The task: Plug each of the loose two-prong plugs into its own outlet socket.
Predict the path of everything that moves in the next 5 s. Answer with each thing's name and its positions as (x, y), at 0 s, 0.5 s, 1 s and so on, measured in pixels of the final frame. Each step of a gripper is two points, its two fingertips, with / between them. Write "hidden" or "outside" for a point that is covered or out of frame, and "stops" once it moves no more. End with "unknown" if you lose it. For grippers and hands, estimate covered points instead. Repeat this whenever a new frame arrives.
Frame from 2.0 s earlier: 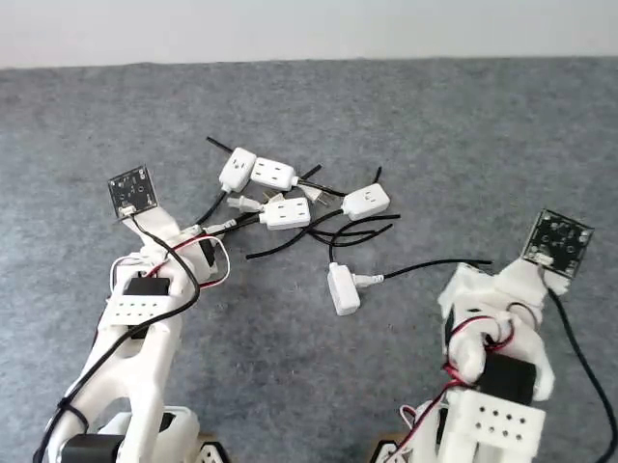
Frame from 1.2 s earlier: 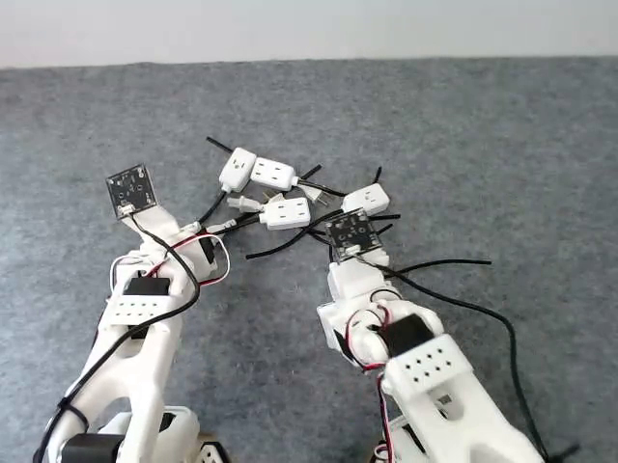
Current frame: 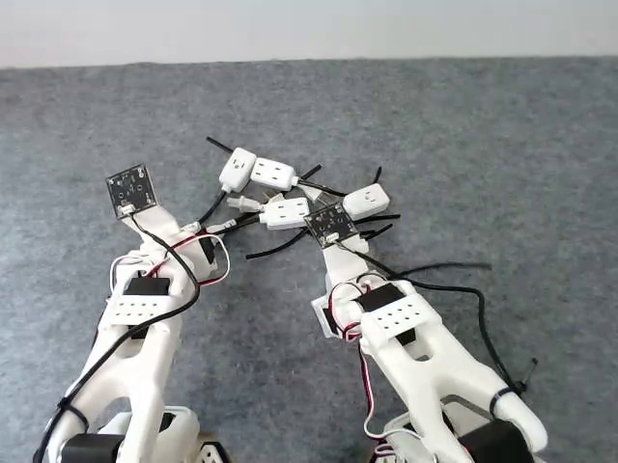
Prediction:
left gripper: (196, 261)/(210, 256) (196, 261)/(210, 256) (201, 263)/(217, 265) (205, 270)/(222, 276) (210, 279)/(227, 290) (239, 256)/(254, 276) (266, 214)/(274, 241) (279, 201)/(285, 233) (282, 200)/(287, 229) (276, 211)/(297, 226) (282, 266)/(310, 274)
right gripper: (331, 295)/(356, 287) (407, 273)/(433, 272) (545, 319)/(564, 331) (600, 337)/(616, 356) (599, 336)/(616, 357) (520, 315)/(543, 332) (485, 319)/(506, 329) (474, 320)/(494, 327) (474, 319)/(494, 326) (470, 319)/(491, 324) (469, 318)/(490, 324)

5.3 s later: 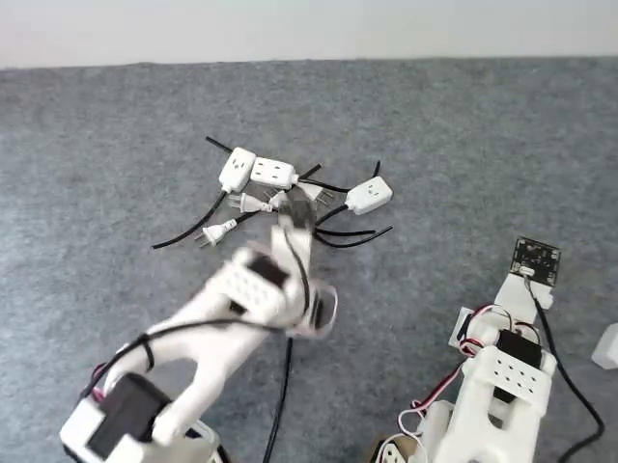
white two-prong plug with cord: (285, 214) (285, 214) (285, 214) (285, 214) (285, 214) (285, 214) (285, 214) (285, 214) (283, 222) (282, 230) (280, 238)
left gripper: (288, 305)/(318, 310) (293, 317)/(320, 321) (295, 319)/(323, 323) (292, 322)/(353, 328) (220, 294)/(306, 287) (108, 280)/(175, 233) (72, 287)/(128, 231) (71, 284)/(129, 246) stops
right gripper: (469, 317)/(490, 323) (469, 317)/(490, 323) (469, 317)/(490, 323) (469, 317)/(490, 323) (469, 317)/(490, 323) (398, 260)/(419, 255) (314, 227)/(332, 216) (296, 219)/(314, 206) (292, 221)/(307, 209) (287, 222)/(301, 212) (283, 224)/(295, 214)

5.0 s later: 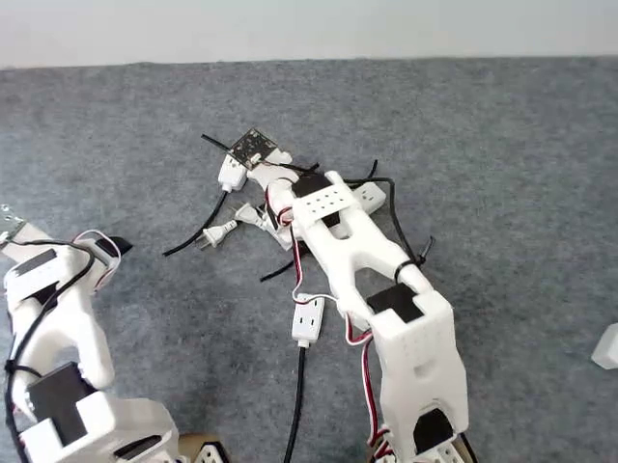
white single-outlet socket with cord: (364, 202) hidden (378, 212) stops
white two-prong plug with cord: hidden hidden (473, 275) hidden (499, 342) stops
right gripper: (283, 224)/(295, 214) (323, 201)/(334, 195) (443, 243)/(456, 238) (471, 297)/(483, 294) (489, 333)/(506, 329) (494, 353)/(517, 349) (496, 376)/(525, 374) (498, 387)/(529, 386) (506, 385)/(535, 384) (517, 381)/(545, 381) (529, 380)/(554, 378)

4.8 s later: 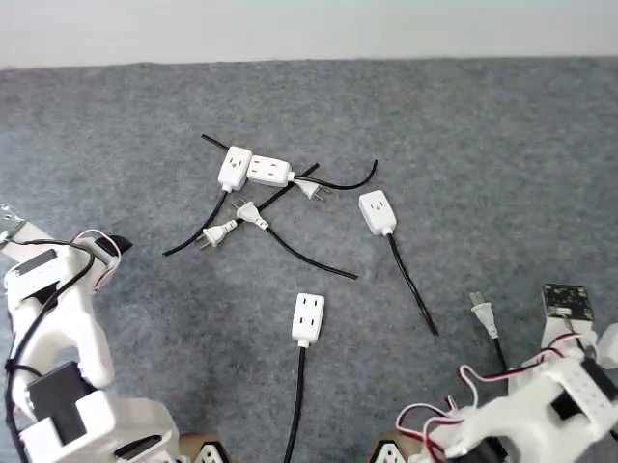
white two-prong plug with cord: (496, 341) (496, 341) (496, 341) (496, 341) (496, 341) (496, 341) (496, 341) (499, 340) (511, 335) (535, 330) (558, 326)
right gripper: (524, 379)/(550, 379) (532, 387)/(555, 379) (539, 397)/(558, 380) (542, 400)/(560, 383) (545, 402)/(562, 386) (546, 403)/(561, 389) (547, 403)/(558, 392) (547, 401)/(554, 394) (554, 391)/(561, 385) (571, 372)/(579, 367) (587, 352)/(596, 348)

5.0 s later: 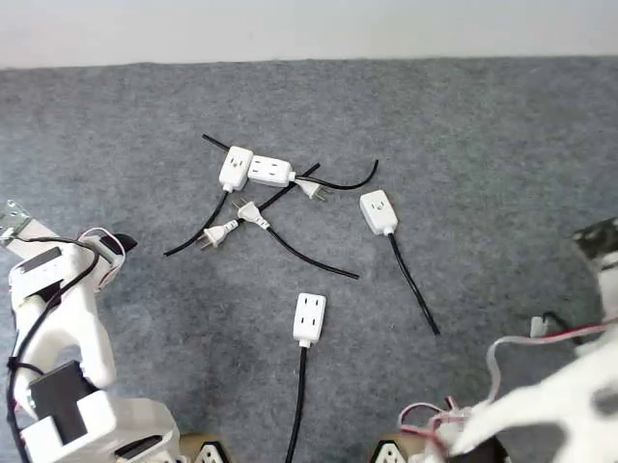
white two-prong plug with cord: (558, 326) (558, 283) (535, 260) (517, 250) (513, 251) (522, 263) (521, 260) (515, 253) (511, 249) (517, 253) (518, 252)
right gripper: (587, 352)/(596, 348) (588, 288)/(597, 286) (549, 265)/(561, 265) (523, 271)/(536, 272) (523, 276)/(537, 277) (529, 284)/(541, 287) (529, 283)/(541, 287) (524, 278)/(537, 280) (518, 273)/(531, 274) (517, 275)/(530, 274) (523, 277)/(535, 275)

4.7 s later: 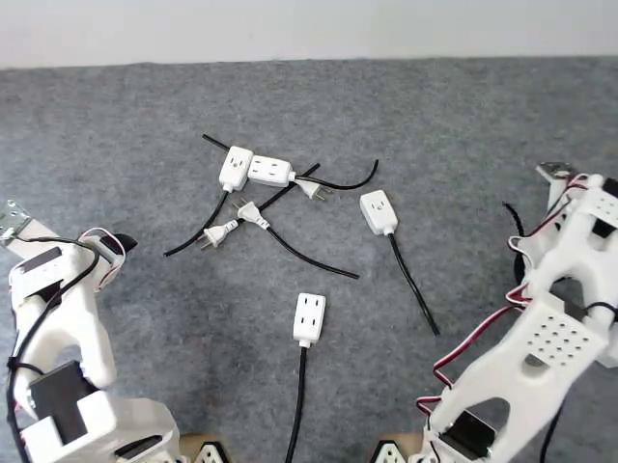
white two-prong plug with cord: (521, 258) (516, 249) (516, 249) (519, 250) (517, 249) (513, 249) (506, 255) (503, 239) (468, 205) (362, 205) (312, 233)
left gripper: (77, 281)/(137, 242) (77, 281)/(137, 242) (77, 281)/(137, 242) (77, 281)/(137, 242) (77, 281)/(137, 242) (77, 281)/(137, 242) (77, 281)/(137, 242) (78, 281)/(138, 244) (105, 289)/(169, 263) (155, 292)/(195, 289) (207, 292)/(225, 317)
right gripper: (518, 278)/(531, 276) (526, 276)/(538, 274) (526, 276)/(537, 274) (523, 279)/(535, 276) (519, 280)/(530, 276) (515, 281)/(526, 276) (512, 283)/(523, 276) (517, 272)/(527, 265) (479, 256)/(491, 251) (380, 267)/(392, 261) (332, 285)/(343, 278)

